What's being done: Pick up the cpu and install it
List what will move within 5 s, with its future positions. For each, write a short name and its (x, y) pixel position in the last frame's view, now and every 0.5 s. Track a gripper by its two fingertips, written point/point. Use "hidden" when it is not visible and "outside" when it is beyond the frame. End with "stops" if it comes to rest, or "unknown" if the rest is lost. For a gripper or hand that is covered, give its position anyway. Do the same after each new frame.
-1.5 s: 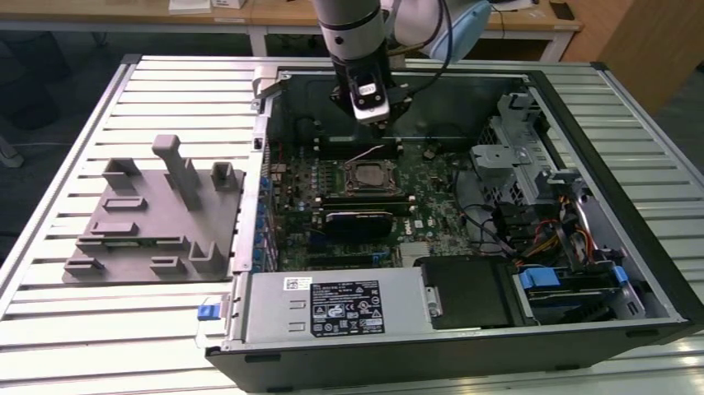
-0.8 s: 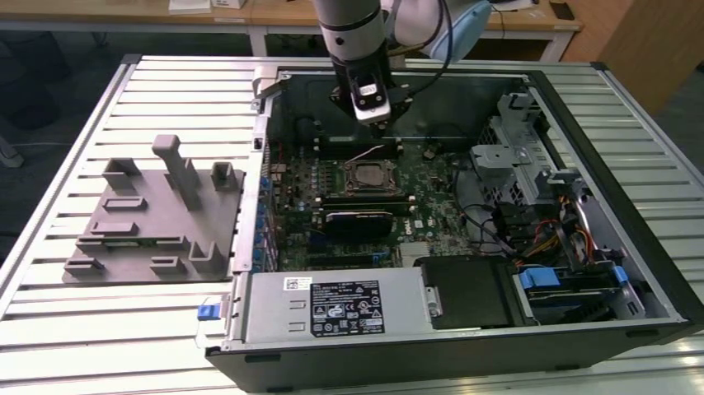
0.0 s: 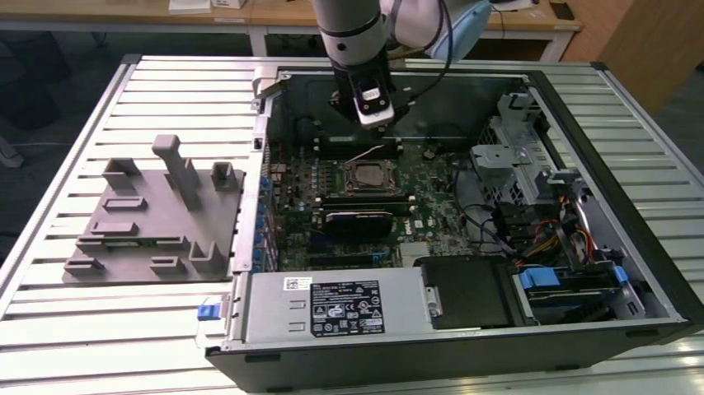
gripper: (378, 138)/(378, 138) (378, 142)/(378, 142) (378, 145)/(377, 145) (377, 148)/(377, 148) (377, 150)/(377, 150) (377, 152)/(376, 152) (376, 153)/(375, 153) (374, 154)/(374, 154) stops

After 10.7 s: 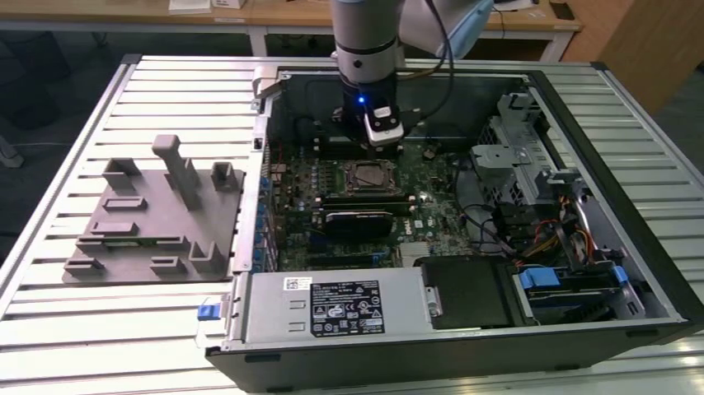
gripper: (374, 157)/(374, 157) (374, 159)/(373, 159) (373, 165)/(372, 165) (373, 168)/(373, 168) (374, 172)/(373, 172) (374, 175)/(374, 175) (374, 175)/(374, 175) (374, 173)/(374, 173) (375, 168)/(375, 168) stops

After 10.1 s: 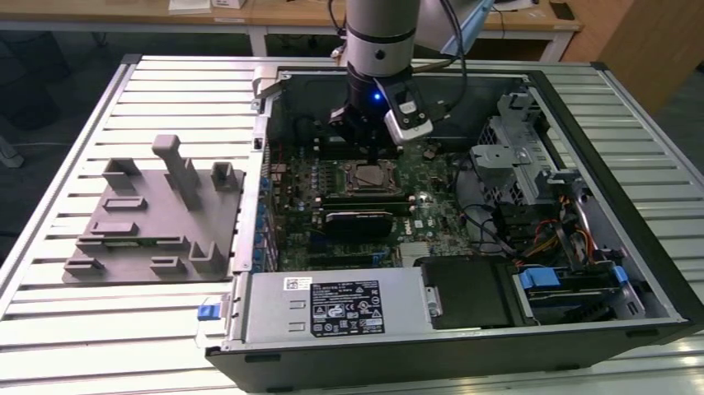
metal CPU socket lever: (362, 162) (362, 164) (362, 166) (362, 169) (361, 172) (360, 173) (359, 174) stops
gripper: (373, 161)/(372, 161) (373, 165)/(373, 165) (374, 170)/(373, 170) (375, 176)/(374, 176) (374, 181)/(374, 181) (372, 184)/(371, 184) (368, 186)/(368, 186) (366, 188)/(365, 188) stops

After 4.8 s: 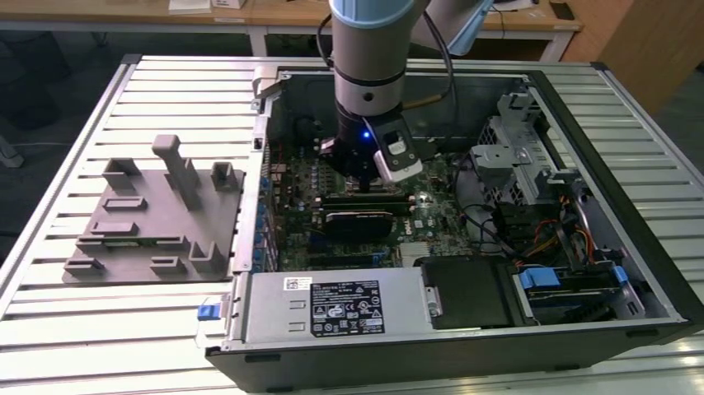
gripper: (364, 189)/(364, 189) (359, 189)/(359, 189) (355, 189)/(355, 189) (354, 191)/(354, 191) (352, 191)/(351, 191) (350, 191)/(350, 191) stops

